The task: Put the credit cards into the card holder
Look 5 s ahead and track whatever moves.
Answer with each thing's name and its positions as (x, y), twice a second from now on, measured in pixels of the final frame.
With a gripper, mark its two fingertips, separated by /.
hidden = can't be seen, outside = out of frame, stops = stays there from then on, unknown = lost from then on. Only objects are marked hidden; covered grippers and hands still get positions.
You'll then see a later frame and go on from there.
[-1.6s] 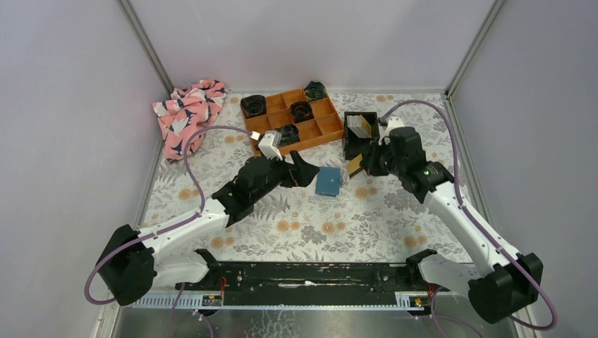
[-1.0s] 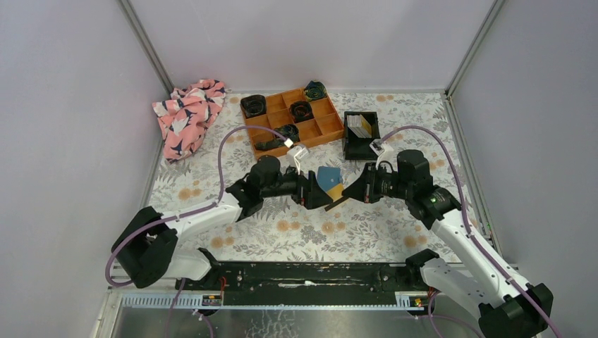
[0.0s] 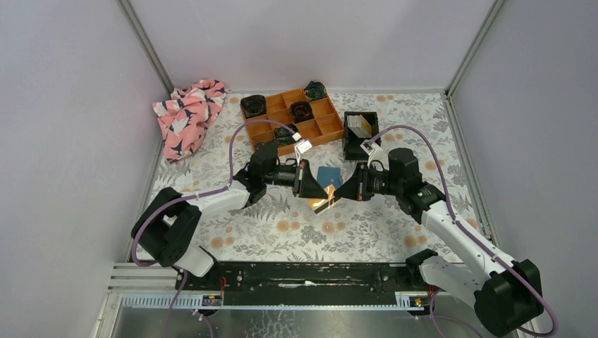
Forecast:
gold credit card with black stripe: (324, 200) (326, 195) (329, 190) (330, 186) (332, 179) (335, 171) (337, 175) (341, 178) (348, 179) (344, 184) (342, 182)
robot's left gripper: (329, 194)/(329, 194) (327, 185)/(327, 185) (331, 182)/(331, 182) (332, 180)/(332, 180) (326, 177)/(328, 174) (307, 174)/(311, 171) (305, 172)/(310, 170) (305, 176)/(309, 174) (306, 176)/(311, 176) stops
robot's right gripper: (334, 193)/(334, 193) (337, 189)/(345, 188) (335, 187)/(341, 189) (334, 189)/(335, 190) (335, 183)/(335, 183) (337, 178)/(337, 178) (335, 176)/(335, 176) (344, 176)/(344, 176) (350, 182)/(350, 182) (345, 185)/(345, 185) (343, 182)/(343, 182)

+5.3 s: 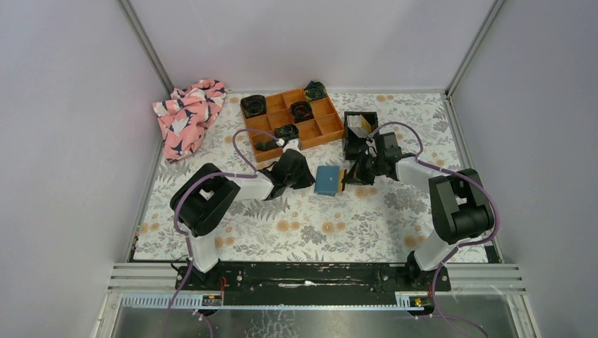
robot's right gripper: (343, 181)/(343, 181) (345, 181)/(345, 181) (344, 181)/(344, 181) (346, 182)/(346, 182) (345, 182)/(345, 182) (344, 182)/(344, 182) (345, 181)/(345, 181) (343, 178)/(343, 178) (340, 179)/(340, 179) (338, 180)/(338, 180) (331, 179)/(331, 179)

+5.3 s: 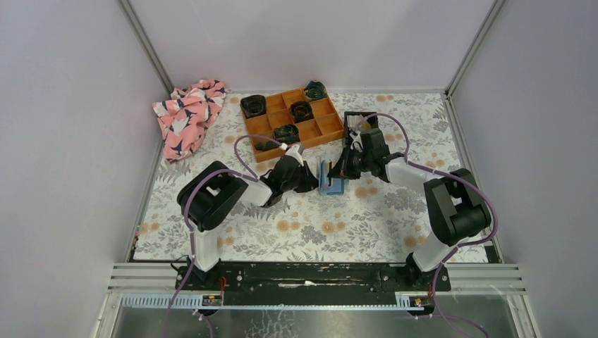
gold credit card with black stripe: (330, 174) (324, 176) (321, 178) (318, 179) (315, 180) (313, 181) (313, 181) (315, 180) (321, 176) (317, 182) (317, 183)
blue card holder: (330, 179) (327, 180) (323, 181) (319, 182) stops
robot's left gripper: (319, 182)/(319, 182) (320, 186)/(320, 186) (316, 188)/(318, 187) (300, 195)/(306, 193) (282, 205)/(288, 202) (291, 187)/(297, 185) (303, 187)/(307, 185) (300, 192)/(303, 191) stops
robot's right gripper: (329, 175)/(329, 175) (326, 177)/(326, 177) (324, 178)/(324, 178) (319, 179)/(319, 179) (315, 179)/(315, 179) (313, 181)/(313, 181) (314, 180)/(314, 180) (316, 179)/(316, 179) (323, 175)/(323, 175) (320, 181)/(320, 181) (320, 182)/(320, 182)

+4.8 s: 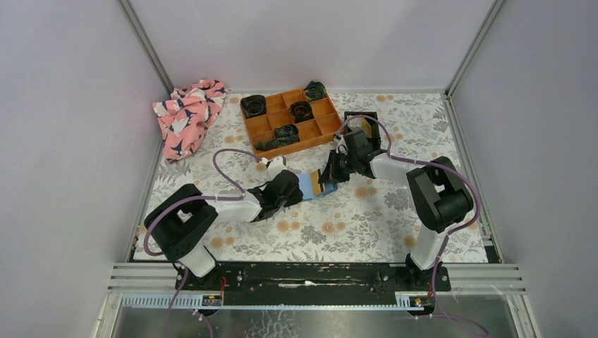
robot's right gripper: (320, 181)/(320, 181) (320, 183)/(320, 183) (319, 183)/(319, 183) (319, 183)/(319, 183) (319, 184)/(319, 184) (319, 186)/(319, 186) (316, 187)/(316, 187) stops

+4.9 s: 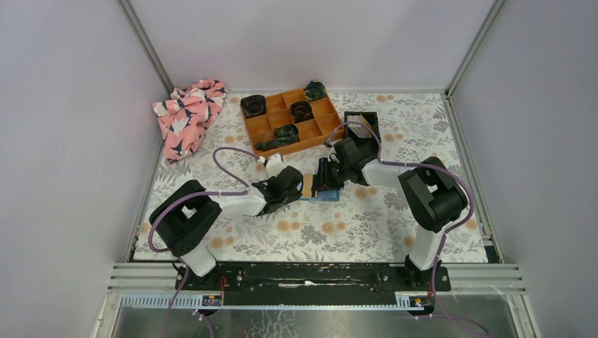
gold credit card with black stripe: (309, 186) (309, 186) (309, 186) (308, 185) (298, 188) (291, 190) stops
blue card holder: (318, 188) (318, 188) (318, 188) (318, 187) (307, 189) stops
robot's left gripper: (293, 192)/(295, 191) (293, 192)/(295, 191) (293, 192)/(295, 191) (293, 191)/(295, 190) (281, 196)/(284, 194) (269, 199)/(275, 196) (270, 198)/(273, 196) (272, 196)/(275, 194) (268, 198)/(271, 196) (263, 188)/(270, 184) (258, 179)/(278, 169)
robot's right gripper: (313, 189)/(319, 189) (318, 190)/(321, 190) (321, 190)/(322, 190) (317, 186)/(318, 187) (312, 187)/(312, 187) (310, 187)/(311, 187) (303, 192)/(304, 192) (298, 192)/(298, 192) (302, 190)/(304, 190) (304, 155)/(323, 148) (319, 127)/(341, 123)

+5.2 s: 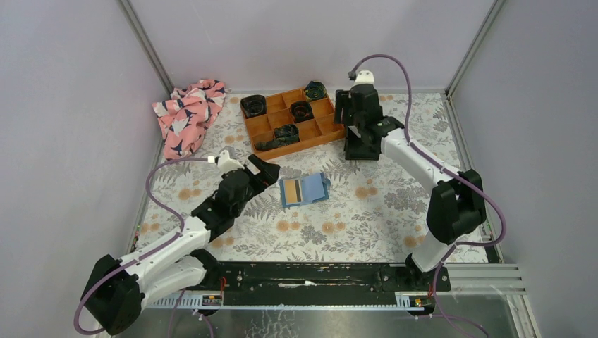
robot's right gripper: (337, 111)/(354, 111) (355, 111)/(370, 113) (355, 117)/(369, 119) (354, 121)/(367, 124) (356, 120)/(364, 124) stops

